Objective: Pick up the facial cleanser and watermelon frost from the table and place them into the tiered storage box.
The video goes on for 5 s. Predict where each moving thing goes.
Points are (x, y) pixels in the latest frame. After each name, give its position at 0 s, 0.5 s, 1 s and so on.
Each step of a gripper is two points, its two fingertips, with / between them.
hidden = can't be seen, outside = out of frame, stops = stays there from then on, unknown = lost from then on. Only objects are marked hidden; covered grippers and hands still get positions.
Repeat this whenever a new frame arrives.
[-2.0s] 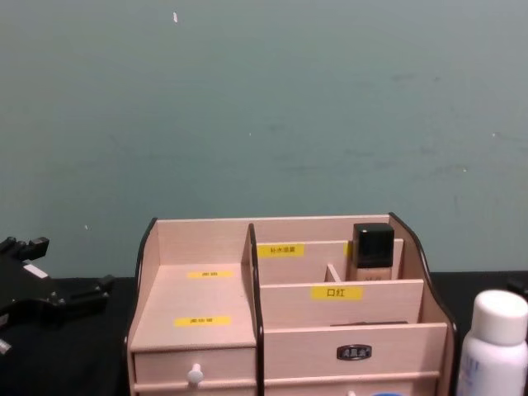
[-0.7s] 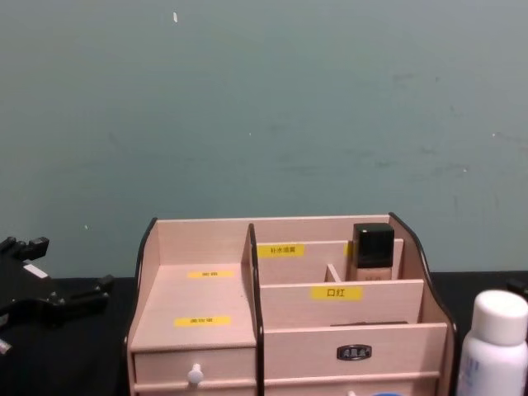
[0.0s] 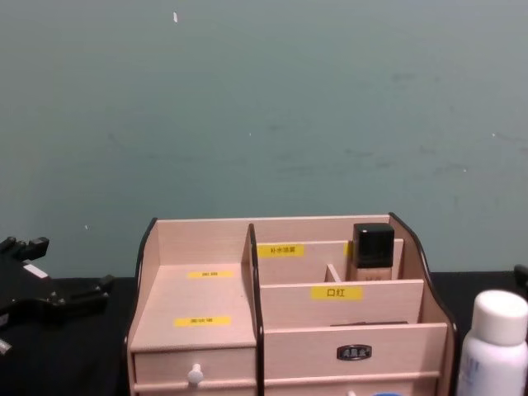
robot's right gripper: (523, 275)/outside outside outside outside (518, 390)/outside (483, 385)/outside (455, 377)/(502, 335) (444, 378)/(490, 335) (448, 372)/(485, 337) (453, 367)/(481, 341) (453, 367)/(481, 341)

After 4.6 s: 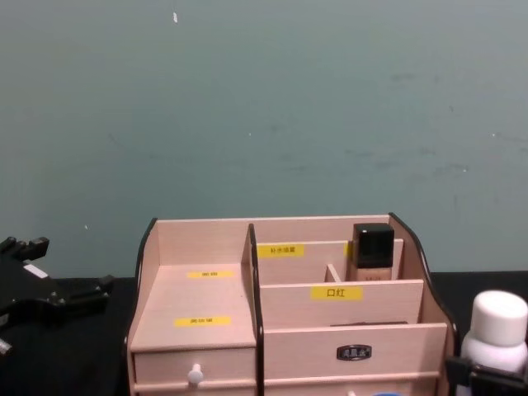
white spray bottle: (493, 375) (492, 372) (491, 349) (482, 298) (457, 257) (425, 226) (380, 205) (339, 182) (309, 188) (305, 198) (307, 217)
robot's right gripper: (453, 367)/(481, 341) (452, 368)/(480, 342) (455, 343)/(482, 316) (445, 273)/(473, 245) (416, 241)/(444, 215) (387, 206)/(416, 185) (344, 184)/(373, 165) (307, 165)/(336, 148) (277, 172)/(306, 156) (275, 180)/(304, 164) (277, 200)/(305, 184)

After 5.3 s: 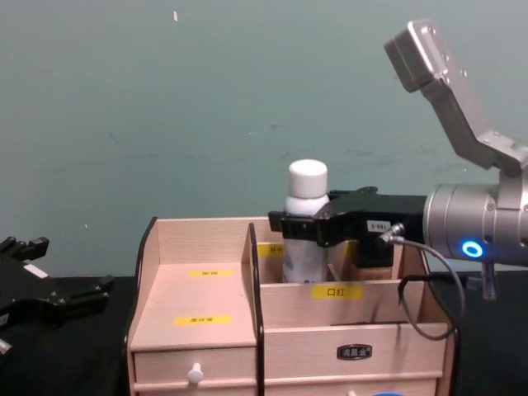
white spray bottle: (306, 236) (308, 241) (307, 249) (304, 257) stops
robot's right gripper: (276, 220)/(304, 204) (279, 227)/(307, 211) (275, 228)/(311, 207) (277, 215)/(324, 187) (315, 209)/(364, 173) (372, 303)/(423, 250) outside/(459, 370) outside/(447, 393) outside outside/(423, 393) outside/(414, 394)

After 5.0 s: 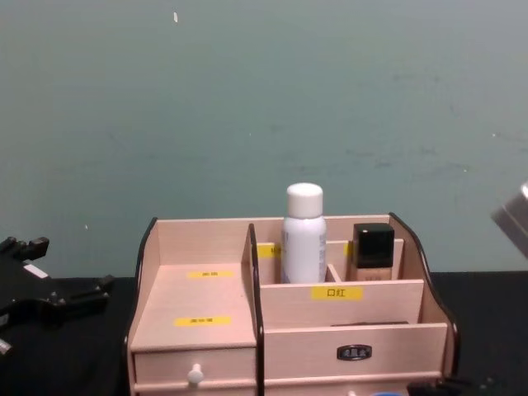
clear jar with blue lid: (387, 394) (387, 394) (386, 394) (385, 393) (384, 392) (322, 346) (240, 304) (211, 278) (206, 271) (200, 279) (204, 281)
robot's right gripper: outside/(414, 394) outside outside outside outside/(402, 376) (305, 340)/(343, 301) (219, 296)/(259, 260) (189, 267)/(230, 237) (182, 259)/(222, 232) (179, 269)/(218, 242) (181, 269)/(221, 241)

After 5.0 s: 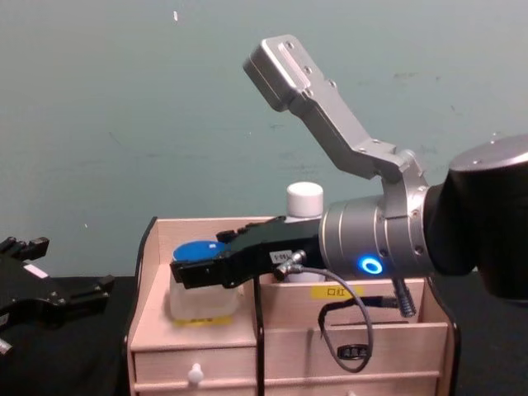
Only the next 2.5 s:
robot's right gripper: (181, 269)/(221, 241) (174, 268)/(229, 232) (179, 226)/(235, 191) (249, 182)/(310, 145) (407, 171)/(471, 138) (488, 210)/outside

